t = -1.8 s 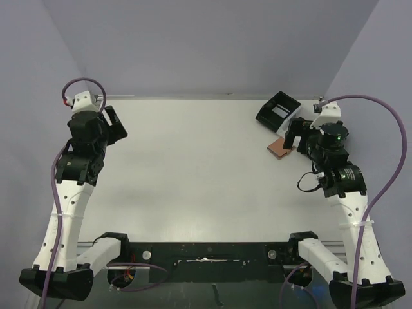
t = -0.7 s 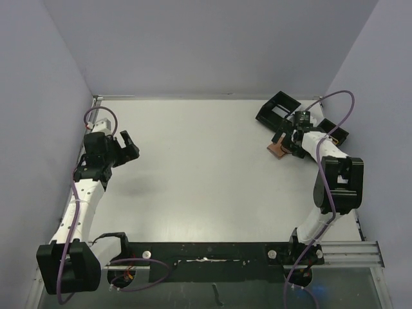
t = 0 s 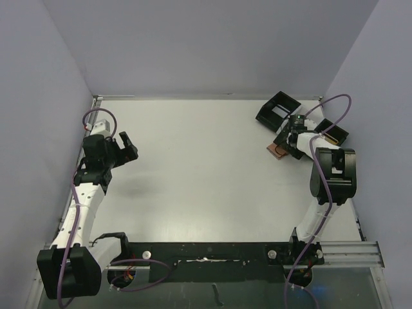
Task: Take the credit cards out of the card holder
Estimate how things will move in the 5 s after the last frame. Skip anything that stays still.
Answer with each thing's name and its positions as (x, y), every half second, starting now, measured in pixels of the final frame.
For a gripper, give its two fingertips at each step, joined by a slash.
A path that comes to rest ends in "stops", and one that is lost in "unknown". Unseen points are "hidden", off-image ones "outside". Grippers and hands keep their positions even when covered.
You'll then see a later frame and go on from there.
brown leather card holder: (280, 148) (265, 161) (261, 163) (261, 164) (260, 163) (249, 175) (237, 187) (226, 195) (221, 198) (220, 199) (218, 200)
robot's left gripper: (116, 155)/(136, 149) (117, 156)/(137, 149) (118, 155)/(138, 149) (120, 156)/(139, 150) (122, 158)/(140, 152) (123, 160)/(141, 153) (118, 160)/(137, 153) (101, 163)/(120, 152) (106, 161)/(125, 151) (148, 158)/(162, 155) (198, 189)/(208, 192)
robot's right gripper: (278, 145)/(290, 154) (264, 157)/(276, 162) (270, 152)/(279, 159) (266, 160)/(271, 164) (268, 158)/(268, 159) (253, 162)/(254, 162) (236, 177)/(237, 177) (214, 186)/(216, 185) (215, 178)/(224, 177) (220, 191)/(228, 192) (221, 193)/(225, 195)

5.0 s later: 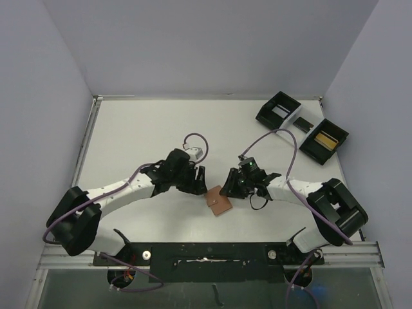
robot's left gripper: (196, 188)/(206, 190) (211, 195)/(219, 200) (211, 198)/(217, 202) (212, 199)/(213, 200) (201, 193)/(210, 199) (188, 196)/(206, 200) (183, 197)/(200, 197) (185, 198)/(199, 198) (178, 191)/(195, 191) (168, 185)/(187, 184) (167, 184)/(185, 183)
robot's right gripper: (220, 193)/(225, 195) (221, 193)/(225, 195) (221, 194)/(225, 196) (217, 195)/(222, 197) (218, 196)/(222, 198) (223, 193)/(228, 195) (250, 151)/(259, 154) (282, 130)/(295, 137) (287, 118)/(299, 125) (283, 110)/(294, 117) (282, 116)/(289, 120)

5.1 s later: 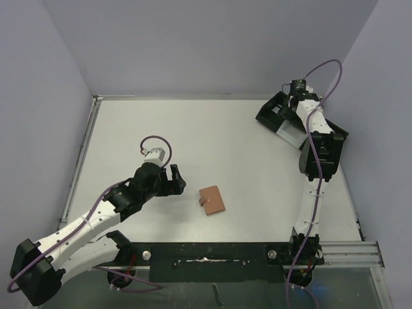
black and white three-compartment tray: (302, 127) (297, 127) (265, 133) (234, 141) (227, 145) (223, 148) stops
robot's left gripper: (167, 184)/(185, 183) (166, 183)/(185, 183) (161, 181)/(179, 179) (150, 175)/(168, 170) (156, 179)/(175, 174) (164, 185)/(183, 180) (171, 187)/(188, 183) (186, 190)/(204, 188) (193, 199)/(208, 199) (194, 201)/(202, 201) (195, 202)/(201, 202)
robot's right gripper: (282, 118)/(289, 121) (279, 124)/(283, 126) (248, 134)/(252, 134) (217, 145)/(221, 145) (206, 150)/(210, 151) (202, 150)/(209, 151) (209, 165)/(219, 165) (212, 193)/(220, 194) stops

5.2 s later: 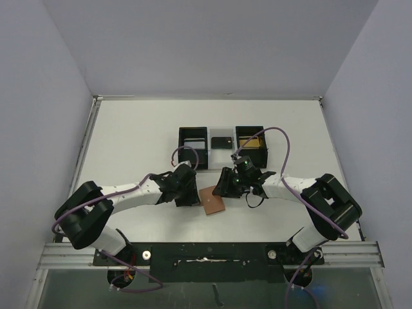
robot's left gripper: (193, 204)/(199, 203) (199, 202)/(200, 202) (199, 200)/(199, 200) (208, 192)/(208, 192) (212, 193)/(212, 193) (187, 204)/(187, 204) (187, 203)/(187, 203) (188, 199)/(188, 199) (186, 199)/(186, 199) (180, 199)/(189, 197) (180, 201)/(192, 198)
robot's right gripper: (213, 193)/(219, 195) (212, 193)/(219, 195) (212, 193)/(219, 195) (213, 192)/(220, 195) (231, 182)/(240, 187) (219, 189)/(226, 192) (213, 190)/(221, 193) (210, 194)/(214, 195) (193, 190)/(200, 191) (191, 194)/(200, 196) (192, 193)/(201, 196)

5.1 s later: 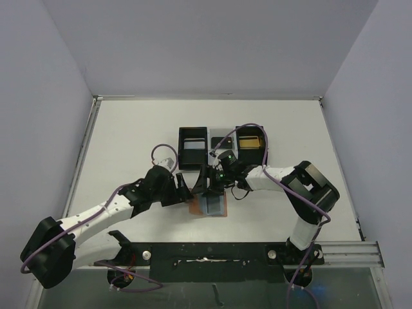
robot's left gripper: (182, 200)/(193, 197) (188, 201)/(190, 200) (188, 202)/(188, 202) stops
robot's right gripper: (192, 193)/(201, 195) (192, 191)/(200, 194) (201, 180)/(207, 183) (217, 185)/(221, 187) (221, 189)/(223, 190) (218, 195)/(219, 195) (211, 191)/(213, 191) (212, 192)/(215, 193) (210, 192)/(216, 193) (211, 193)/(219, 193) (209, 196)/(218, 198)

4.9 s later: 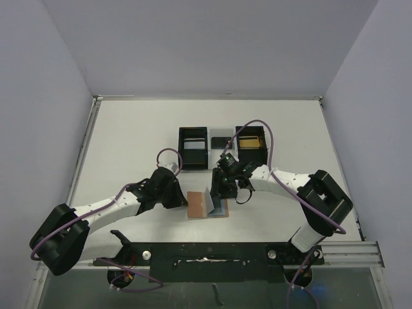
robot's left gripper: (188, 204)/(188, 204) (188, 204)/(188, 204) (189, 204)/(189, 204) (189, 204)/(189, 204) (189, 205)/(189, 205) (189, 204)/(189, 204) (189, 204)/(190, 204) (181, 201)/(189, 200) (185, 191)/(193, 189) (203, 196)/(206, 195) (196, 204)/(197, 204)
robot's right gripper: (210, 196)/(218, 198) (209, 196)/(220, 197) (208, 196)/(220, 197) (210, 197)/(222, 197) (210, 198)/(219, 198) (209, 195)/(215, 195) (191, 192)/(199, 192) (192, 191)/(199, 191) (205, 183)/(209, 184) (217, 186)/(222, 188) (204, 193)/(210, 194)

